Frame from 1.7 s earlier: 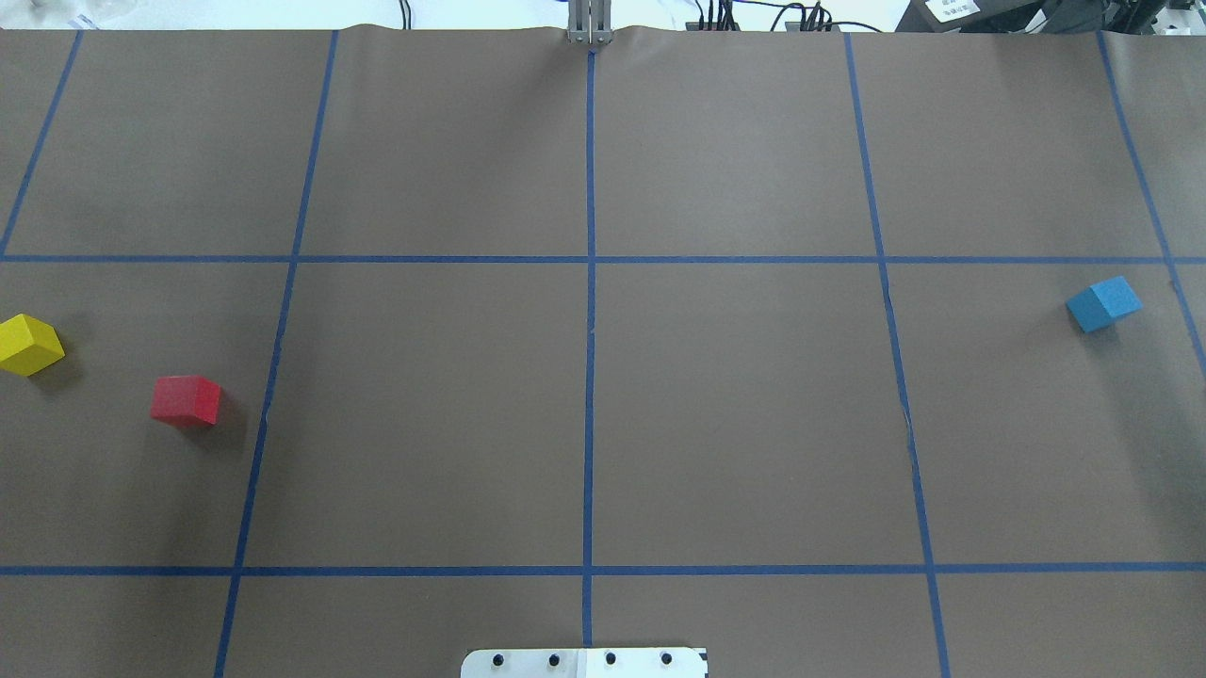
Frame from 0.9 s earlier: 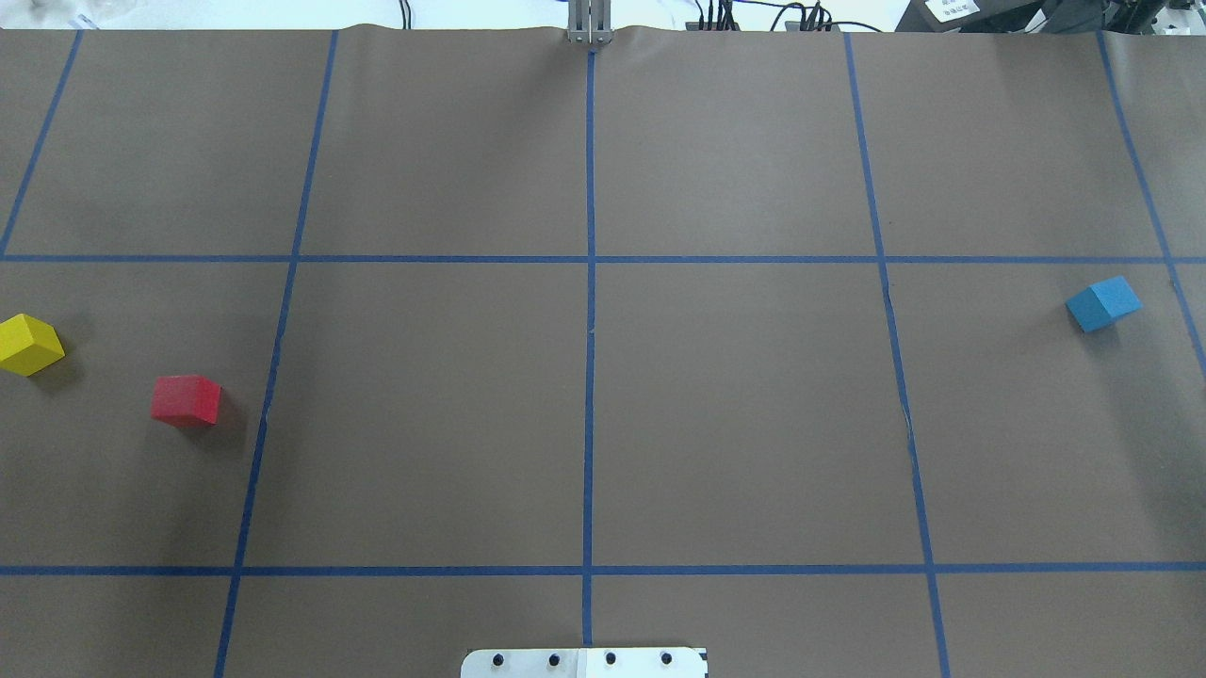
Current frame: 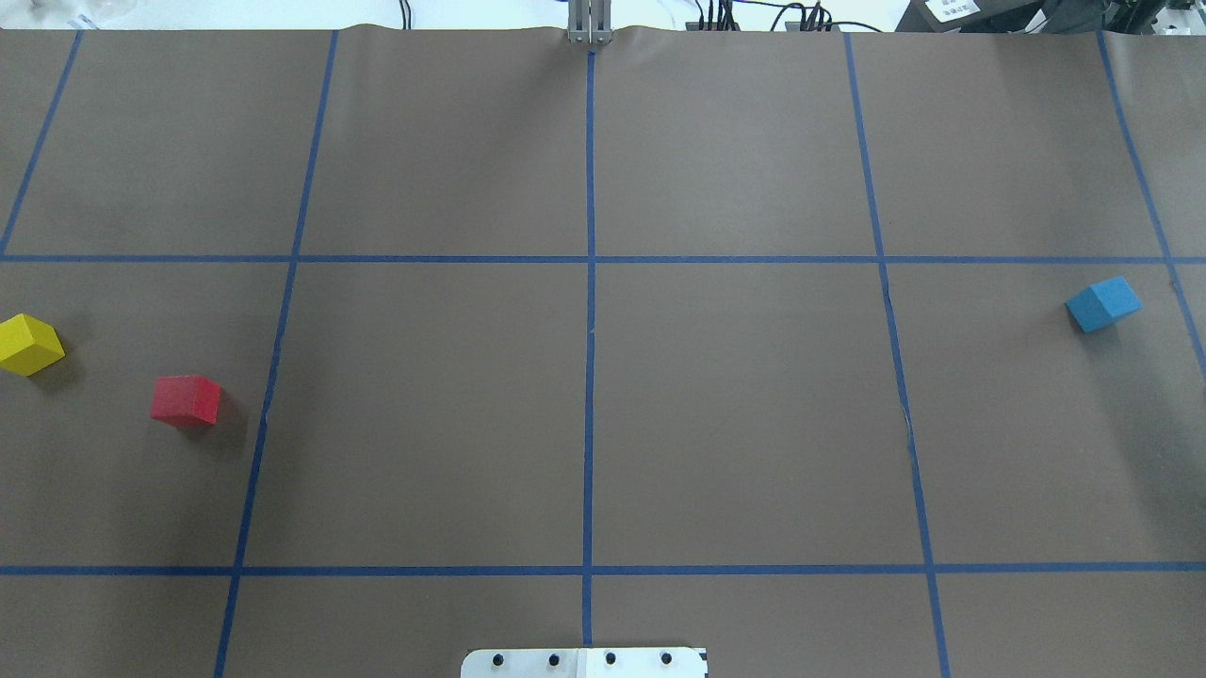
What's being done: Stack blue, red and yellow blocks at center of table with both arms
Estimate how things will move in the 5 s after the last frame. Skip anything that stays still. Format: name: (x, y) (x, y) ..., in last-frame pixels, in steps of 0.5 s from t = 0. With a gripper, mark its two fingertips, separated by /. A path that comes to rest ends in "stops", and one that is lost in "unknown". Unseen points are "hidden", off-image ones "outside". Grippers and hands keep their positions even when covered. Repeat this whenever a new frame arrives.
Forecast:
blue block: (1104, 303) (1104, 303) (1104, 303) (1104, 303) (1104, 303) (1104, 303) (1085, 283) (962, 228) (809, 246) (647, 288) (598, 313)
robot's right gripper: outside (1131, 282)/(1184, 263) (1107, 293)/(1160, 272) (1091, 295)/(1143, 274) (1084, 309)/(1136, 287) (1085, 316)/(1132, 297) (1078, 289)/(1108, 277) (970, 216)/(1006, 210) (709, 245)/(752, 244) (607, 290)/(647, 289) (573, 318)/(612, 317)

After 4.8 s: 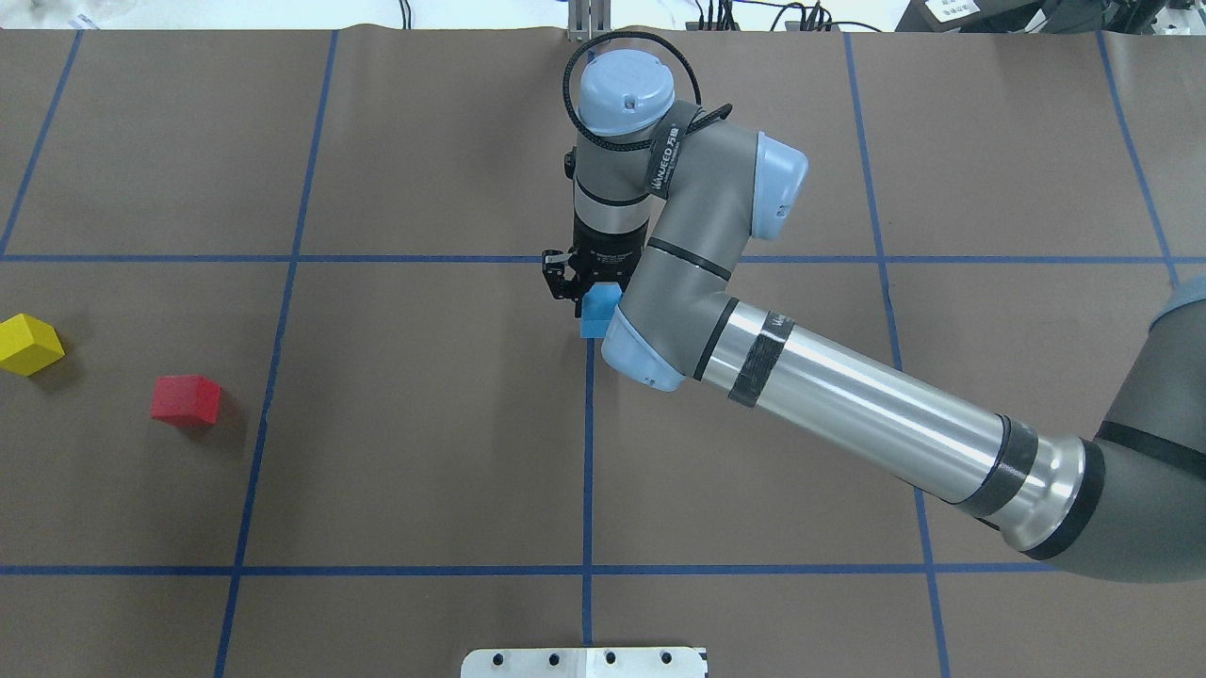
blue block: (601, 311) (593, 318) (584, 326) stops
red block: (187, 401) (187, 401) (187, 401) (187, 401) (187, 401) (187, 401) (187, 401) (187, 401) (187, 401) (186, 401) (212, 393)
robot's left gripper: outside outside outside outside outside (97, 343)/(178, 337) (128, 364)/(205, 360) (129, 367)/(205, 366) (137, 378)/(212, 378) (152, 389)/(223, 389) (171, 400)/(214, 400)
robot's right gripper: (581, 312)/(621, 311) (564, 328)/(603, 327) (549, 329)/(602, 328) (569, 291)/(639, 293) (736, 261)/(805, 254) (908, 242)/(975, 227) (1087, 212)/(1153, 193) (1159, 213)/outside (1182, 210)/outside (1195, 206)/outside outside

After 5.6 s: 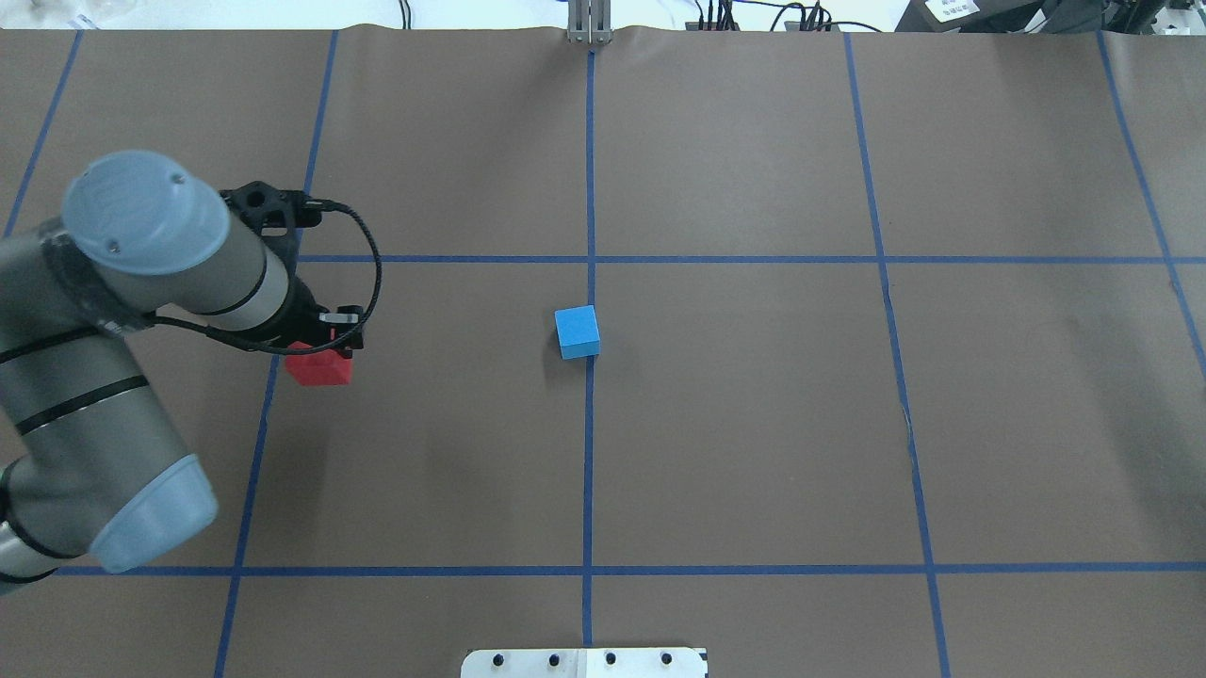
red block: (319, 360) (480, 290) (546, 275) (563, 299) (576, 311) stops
robot's left gripper: (301, 350)/(348, 350) (461, 281)/(508, 281) (526, 268)/(571, 268) (544, 293)/(587, 291) (555, 309)/(597, 305) (559, 310)/(600, 305) (556, 311)/(597, 306) (553, 312)/(603, 305) (546, 305)/(620, 296) (409, 262)/(496, 264) (68, 220)/(162, 240)

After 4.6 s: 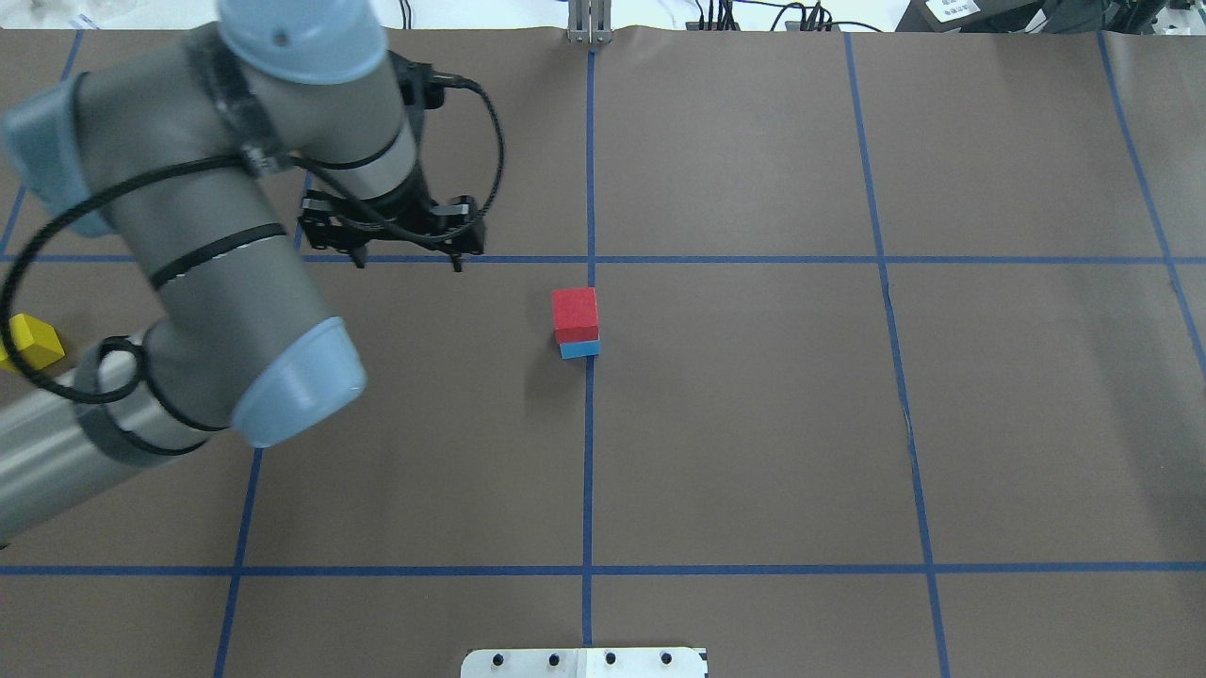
robot's left gripper: (366, 258)/(454, 263) (34, 216)/(129, 237) outside/(49, 253) outside/(8, 277) outside/(9, 273) outside/(14, 270) outside/(32, 289) outside/(45, 308) outside/(58, 330) outside/(59, 351) (13, 368)/(57, 355)

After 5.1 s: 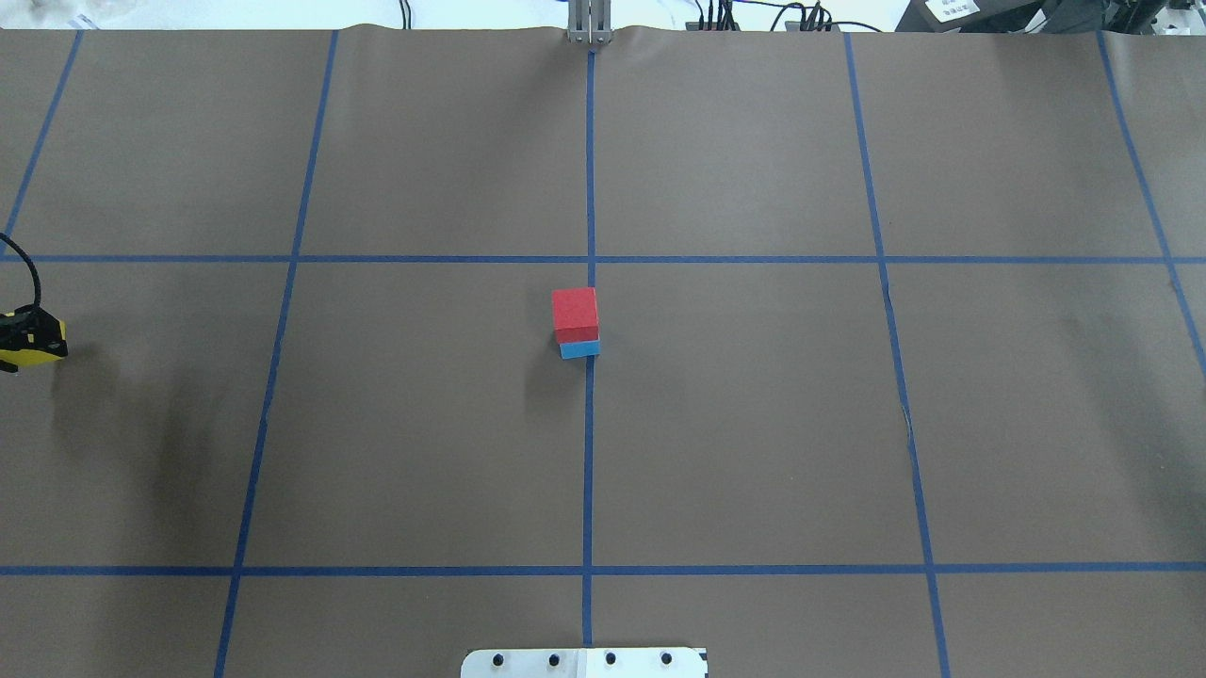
yellow block: (30, 341) (128, 306) (321, 304) (507, 309) (563, 300) (580, 294) (581, 295) (580, 296) stops
robot's left gripper: (20, 364)/(63, 351) (104, 328)/(148, 321) (316, 315)/(366, 315) (492, 332)/(543, 332) (552, 318)/(598, 312) (560, 318)/(606, 312) (559, 322)/(604, 315) (558, 321)/(602, 314) (555, 322)/(600, 315) (554, 324)/(599, 317) (542, 328)/(613, 317)

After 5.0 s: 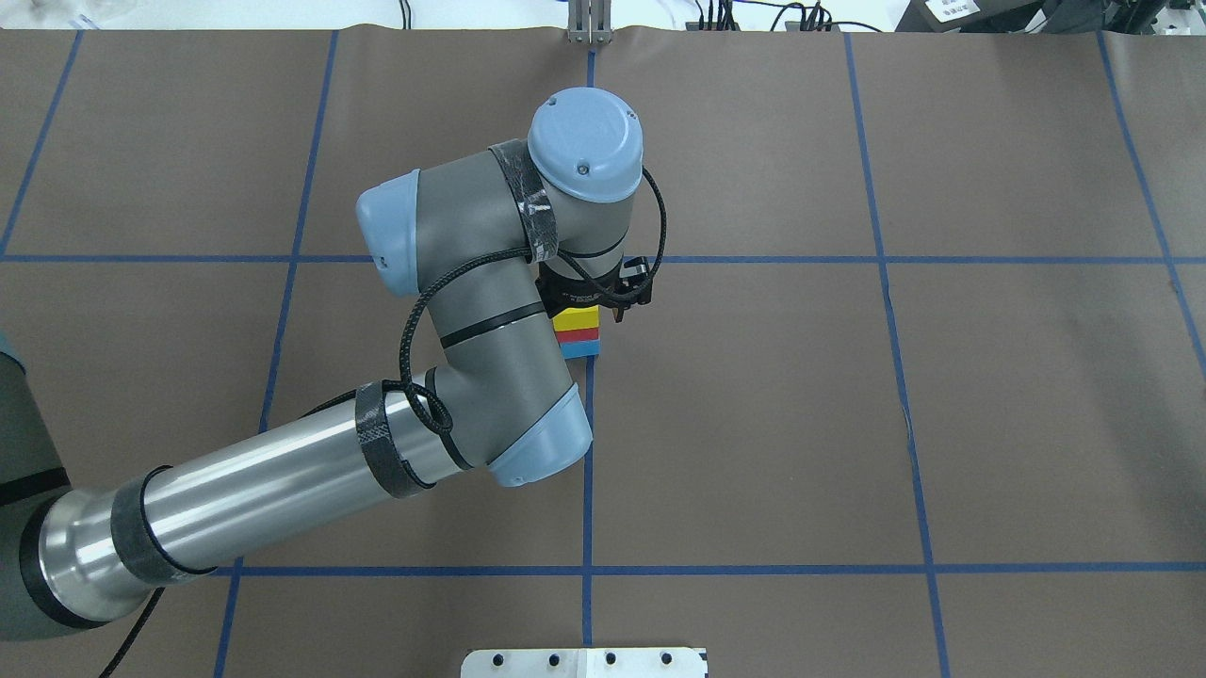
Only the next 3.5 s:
robot's left gripper: (543, 328)/(612, 317) (523, 307)/(608, 295) (322, 212)/(418, 221) (25, 187)/(111, 207) outside outside outside outside

